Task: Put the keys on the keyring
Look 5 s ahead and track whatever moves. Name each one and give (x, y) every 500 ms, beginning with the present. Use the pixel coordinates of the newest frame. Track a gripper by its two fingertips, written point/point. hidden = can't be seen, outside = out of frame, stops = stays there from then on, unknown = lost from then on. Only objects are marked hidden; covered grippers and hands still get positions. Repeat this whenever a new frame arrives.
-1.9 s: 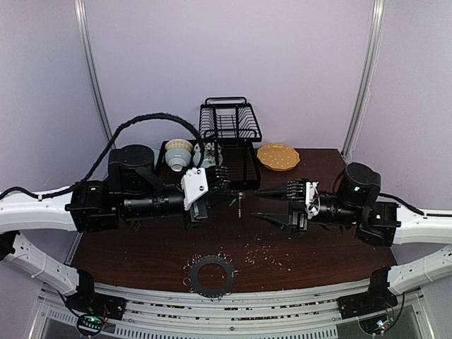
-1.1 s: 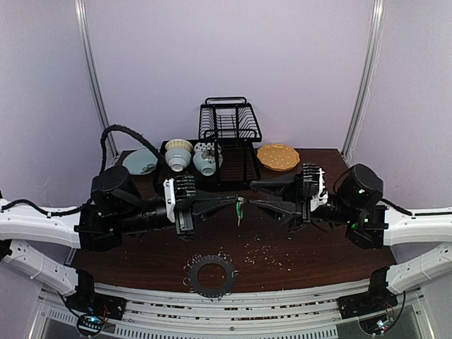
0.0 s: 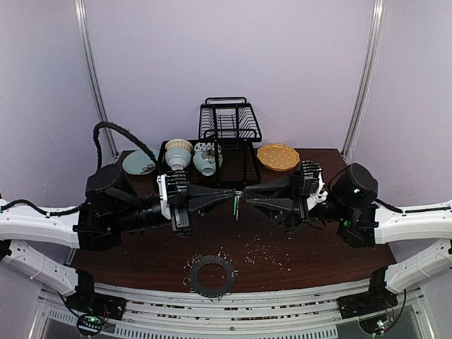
key with green tag: (237, 205) (237, 204) (237, 205) (235, 206) (243, 201) (262, 192) (269, 208) (267, 214) stops
robot's left gripper: (232, 193)/(232, 193) (233, 194)/(233, 194) (233, 194)/(233, 194) (233, 195)/(233, 195) (230, 188)/(233, 200) (207, 182)/(224, 207) (201, 228)/(211, 244) (220, 247)/(219, 264) (227, 250)/(222, 262) (223, 256)/(222, 258) (216, 244)/(216, 244)
robot's right gripper: (246, 197)/(246, 189) (243, 195)/(243, 190) (242, 196)/(242, 190) (242, 193)/(242, 193) (248, 187)/(248, 187) (269, 182)/(269, 182) (274, 202)/(274, 202) (272, 208)/(272, 208) stops

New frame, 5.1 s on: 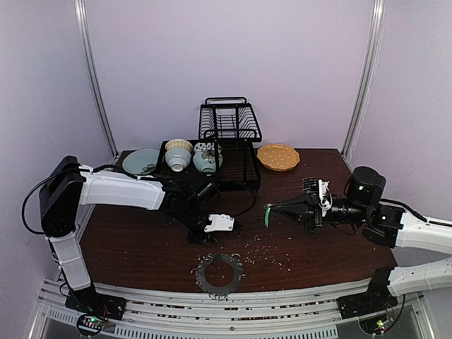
metal disc with keyrings: (219, 274) (219, 274) (219, 274) (219, 274) (222, 272) (221, 252) (211, 219) (196, 199) (180, 186) (180, 190) (184, 186)
robot's left gripper: (216, 241)/(216, 241) (201, 243)/(199, 262) (212, 248)/(209, 263) (212, 251)/(210, 262) (211, 254)/(211, 254) (211, 227)/(211, 228) (202, 213)/(202, 213) (180, 185)/(180, 186) (166, 168)/(166, 168) (171, 179)/(171, 179) (175, 170)/(175, 170)

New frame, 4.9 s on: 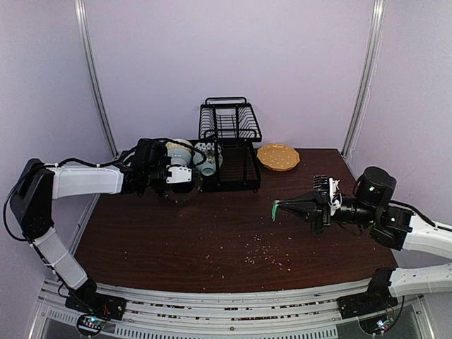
key with green tag: (274, 210) (275, 212) (275, 210) (275, 210) (275, 210) (275, 210) (276, 210) (276, 210) (276, 211) (275, 194) (276, 165)
metal disc with keyrings: (183, 185) (186, 188) (179, 179) (175, 164) (176, 168) (180, 171) (180, 172) (179, 172) (180, 172) (164, 138) (189, 138)
robot's left gripper: (174, 170)/(174, 171) (176, 170)/(176, 170) (169, 166)/(169, 166) (160, 145)/(160, 145) (166, 162)/(166, 162) (175, 161)/(175, 177) (168, 161)/(173, 181) (170, 167)/(174, 182) (173, 177)/(174, 178) (159, 143)/(159, 143) (181, 142)/(181, 142)
robot's right gripper: (280, 203)/(280, 203) (281, 203)/(281, 203) (281, 203)/(281, 203) (280, 204)/(280, 204) (282, 203)/(282, 203) (282, 202)/(282, 202) (282, 202)/(282, 202) (282, 203)/(282, 203) (281, 203)/(281, 203) (282, 188)/(282, 188) (280, 157)/(280, 157)

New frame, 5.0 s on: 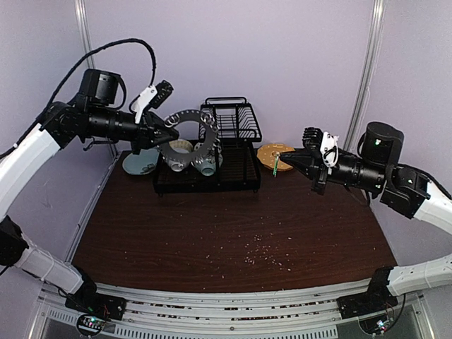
key with green tag: (276, 165) (264, 173) (260, 171) (258, 170) (261, 171) (262, 173) (257, 172) (259, 178) (260, 185) (261, 191) (274, 182)
metal disc with keyrings: (188, 136) (219, 184) (226, 192) (232, 198) (231, 198) (231, 197) (228, 194) (226, 191) (226, 191) (227, 191) (235, 197)
robot's left gripper: (176, 135)/(177, 135) (206, 179)/(206, 180) (222, 193)/(222, 193) (223, 192)/(223, 193) (223, 194)/(223, 195) (223, 192)/(223, 193) (221, 194)/(221, 195) (218, 187)/(218, 188) (220, 187)/(220, 189) (220, 188)/(220, 189) (226, 193)/(226, 195)
robot's right gripper: (281, 156)/(281, 156) (271, 163)/(271, 163) (268, 154)/(268, 154) (263, 169)/(263, 169) (260, 179)/(260, 179) (264, 173)/(264, 173) (264, 156)/(264, 156) (270, 173)/(270, 173) (262, 181)/(262, 181) (264, 179)/(264, 179) (284, 173)/(284, 173)

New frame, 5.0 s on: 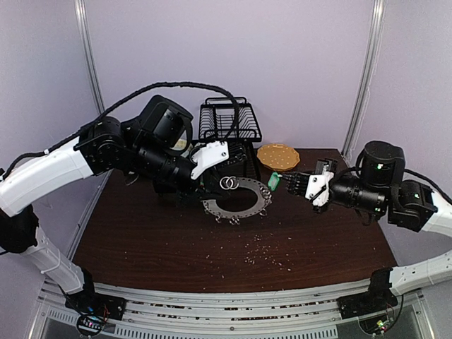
key with green tag: (274, 182) (275, 177) (275, 177) (272, 176) (271, 177) (275, 176) (289, 173) (278, 179) (269, 185) (271, 189) (273, 194)
metal disc with keyrings: (236, 198) (243, 196) (246, 196) (246, 198) (246, 200) (242, 200) (238, 197) (241, 200) (241, 208) (232, 234) (222, 259)
robot's left gripper: (227, 194)/(227, 195) (234, 192)/(234, 193) (237, 192)/(237, 193) (236, 193)/(236, 194) (236, 194)/(236, 195) (232, 198)/(232, 199) (230, 191)/(230, 192) (233, 194)/(233, 195) (233, 200)/(233, 201) (204, 255)/(204, 255) (200, 252)/(205, 254)
robot's right gripper: (283, 175)/(283, 175) (285, 174)/(285, 174) (282, 177)/(282, 177) (278, 178)/(278, 178) (277, 179)/(277, 179) (273, 184)/(273, 184) (291, 168)/(291, 168) (278, 173)/(278, 173) (274, 181)/(274, 181) (289, 170)/(289, 170) (281, 184)/(281, 184)

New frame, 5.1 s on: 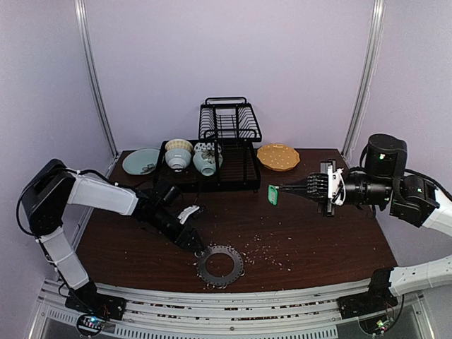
key with green tag: (273, 195) (265, 202) (258, 209) (252, 214) (256, 212) (257, 210) (254, 210) (256, 207) stops
robot's left gripper: (197, 245)/(203, 249) (210, 175)/(212, 192) (243, 202)/(242, 218) (246, 203)/(246, 211) (251, 202)/(251, 210) (252, 204)/(252, 206) (248, 197)/(249, 204) (253, 200)/(254, 202) (253, 198)/(253, 204) (252, 193)/(253, 203) (255, 193)/(255, 201)
robot's right gripper: (281, 187)/(281, 187) (270, 209)/(270, 209) (261, 204)/(261, 204) (261, 203)/(261, 203) (260, 202)/(260, 202) (260, 202)/(260, 202) (259, 207)/(259, 207) (259, 204)/(259, 204) (265, 195)/(265, 195) stops

